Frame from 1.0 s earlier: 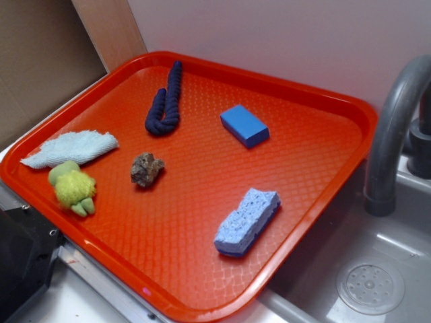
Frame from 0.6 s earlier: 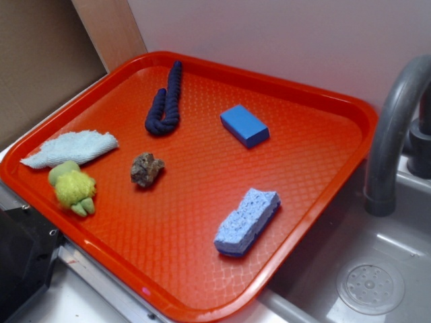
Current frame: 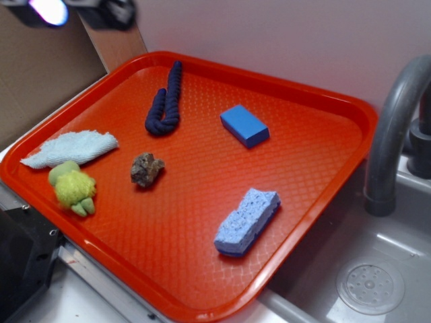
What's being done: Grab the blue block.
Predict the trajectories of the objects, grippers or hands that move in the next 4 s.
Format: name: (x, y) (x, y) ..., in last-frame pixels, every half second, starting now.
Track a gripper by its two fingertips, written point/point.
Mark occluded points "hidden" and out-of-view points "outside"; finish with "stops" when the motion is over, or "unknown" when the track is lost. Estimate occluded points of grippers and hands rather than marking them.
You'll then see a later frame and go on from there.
blue block: (245, 126) (245, 126) (245, 126) (245, 126) (245, 126) (245, 126) (230, 124) (193, 75) (128, 7)
robot's right gripper: (62, 19)/(114, 21) (160, 68)/(224, 58) (191, 96)/(248, 80) (215, 106)/(266, 85) (220, 123)/(267, 104) (223, 136)/(267, 117) (222, 126)/(256, 114) (199, 66)/(239, 67) outside

